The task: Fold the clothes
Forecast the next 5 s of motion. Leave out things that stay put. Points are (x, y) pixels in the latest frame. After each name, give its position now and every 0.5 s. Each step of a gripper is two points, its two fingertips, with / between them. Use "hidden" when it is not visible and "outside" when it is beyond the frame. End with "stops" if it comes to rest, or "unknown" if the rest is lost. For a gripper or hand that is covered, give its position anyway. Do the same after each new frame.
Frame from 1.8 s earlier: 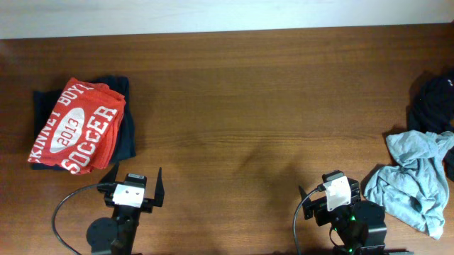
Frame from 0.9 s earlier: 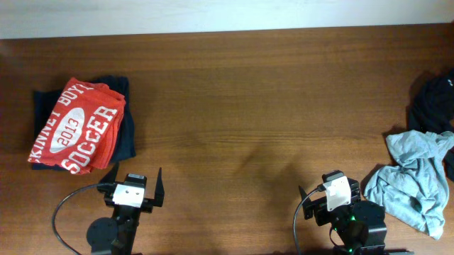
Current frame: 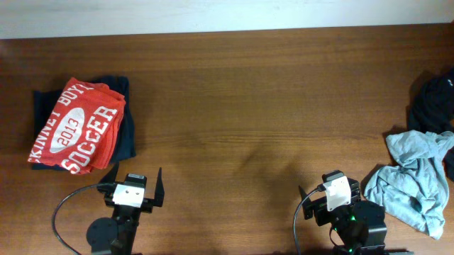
light blue t-shirt: (413, 180) (413, 180) (413, 180) (413, 180) (413, 180) (413, 180) (413, 180) (413, 180) (413, 178) (387, 147) (362, 115)
robot's left gripper: (119, 163)/(158, 169) (119, 163)/(158, 169) (123, 162)/(161, 169) (113, 150)/(157, 160) (110, 104)/(152, 112) (124, 94)/(161, 106) (139, 108)/(175, 115) (136, 110)/(173, 116) stops
robot's right gripper: (301, 187)/(333, 174) (301, 187)/(334, 174) (292, 183)/(323, 164) (282, 186)/(309, 160) (294, 148)/(327, 133) (288, 142)/(317, 133) (384, 125)/(409, 148) (398, 166)/(413, 186) (404, 175)/(417, 193) (413, 170)/(413, 170) (383, 75)/(383, 75)

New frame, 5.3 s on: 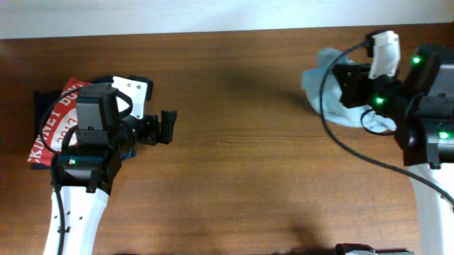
light blue t-shirt: (346, 96) (319, 108) (298, 119) (297, 120) (296, 119) (284, 110) (263, 94) (271, 97) (277, 97) (271, 106) (263, 112)
robot's left gripper: (136, 108)/(173, 114) (136, 107)/(173, 114) (135, 106)/(172, 113) (158, 109)/(192, 119) (159, 110)/(193, 119) (159, 110)/(193, 119) (159, 108)/(193, 118) (159, 106)/(194, 116) stops
robot's right gripper: (331, 67)/(333, 67) (258, 92)/(260, 91) (245, 105)/(257, 100) (298, 108)/(316, 111) (292, 122)/(303, 126) (290, 98)/(290, 99) (266, 62)/(266, 62) (295, 47)/(295, 46) (288, 45)/(288, 45) (286, 68)/(286, 68) (277, 62)/(278, 62)

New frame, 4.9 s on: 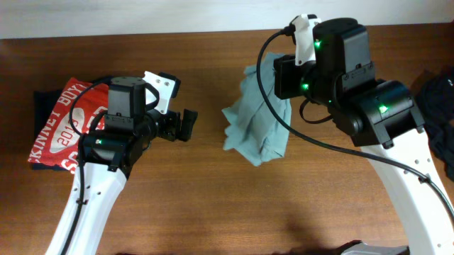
light blue t-shirt: (261, 111) (272, 113) (278, 119) (279, 118) (279, 118) (279, 113) (277, 100) (276, 87) (289, 89) (296, 89) (298, 88)
robot's left gripper: (159, 104)/(194, 114) (159, 104)/(194, 114) (159, 105)/(194, 115) (159, 104)/(194, 114) (159, 104)/(194, 114) (159, 104)/(194, 114) (159, 104)/(194, 114) (160, 102)/(194, 112) (185, 96)/(214, 114) (237, 110)/(256, 140) (248, 109)/(266, 139)
robot's right gripper: (276, 64)/(276, 64) (287, 59)/(308, 57) (269, 100)/(291, 99) (230, 136)/(249, 138) (228, 138)/(246, 143) (237, 141)/(237, 141) (255, 113)/(256, 113) (294, 28)/(294, 28) (323, 2)/(324, 2) outside outside

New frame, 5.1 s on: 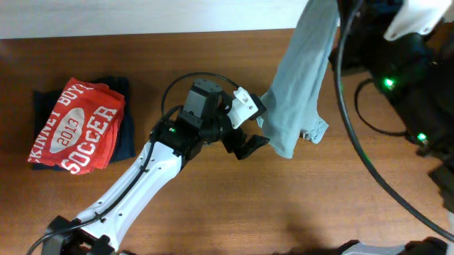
light blue t-shirt: (299, 88) (316, 99) (319, 109) (317, 107) (320, 105) (311, 99) (284, 91) (245, 87) (241, 72) (238, 63) (239, 71)
robot's left gripper: (248, 110)/(266, 139) (254, 108)/(271, 140) (266, 126)/(275, 156) (268, 136)/(272, 151) (268, 141)/(268, 141) (225, 101)/(225, 101) (129, 30)/(129, 30) (104, 27)/(104, 27) outside outside outside
robot's right gripper: outside (374, 4)/(374, 4) outside outside outside (403, 10)/(403, 10) (410, 33)/(410, 33) (387, 60)/(387, 60) (446, 12)/(446, 12) outside outside

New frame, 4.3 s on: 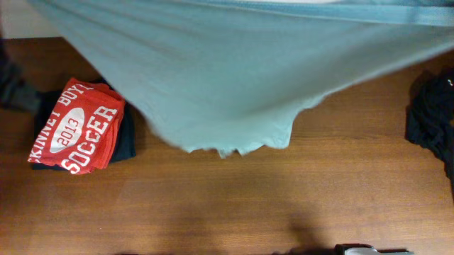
light blue t-shirt: (238, 60) (239, 68) (240, 75) (240, 88) (235, 123) (242, 122) (241, 148) (240, 163) (240, 163) (240, 163) (234, 159)
robot's left gripper: outside outside outside outside outside outside outside outside (206, 43)/(206, 43) (220, 80)/(220, 80) (217, 75)/(217, 75)
robot's right gripper: outside outside outside outside outside (387, 0)/(387, 1) (377, 10)/(408, 20) (402, 30)/(405, 31) (343, 70)/(343, 70) (340, 75)/(340, 75) (341, 75)/(342, 75)

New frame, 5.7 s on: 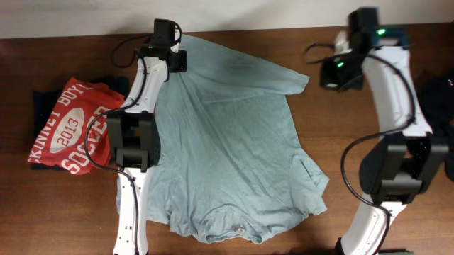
light blue t-shirt: (222, 147) (222, 147) (227, 150) (232, 153) stops
robot's left gripper: (176, 63)/(176, 63) (177, 63)/(177, 63) (193, 62)/(194, 62) (210, 63)/(211, 63) (211, 62)/(212, 62) (197, 49)/(198, 50) (243, 66)/(244, 66) (239, 71)/(239, 71) (223, 62)/(226, 63) (202, 28)/(225, 37) (186, 57)/(197, 59)
robot's right gripper: (319, 89)/(320, 89) (286, 130)/(286, 130) (294, 154)/(295, 154) (308, 167)/(308, 167) (308, 167)/(308, 167) (305, 133)/(306, 133) (291, 124)/(291, 124) (298, 146)/(298, 146) (303, 145)/(303, 145) (308, 91)/(309, 91) (293, 78)/(294, 78)

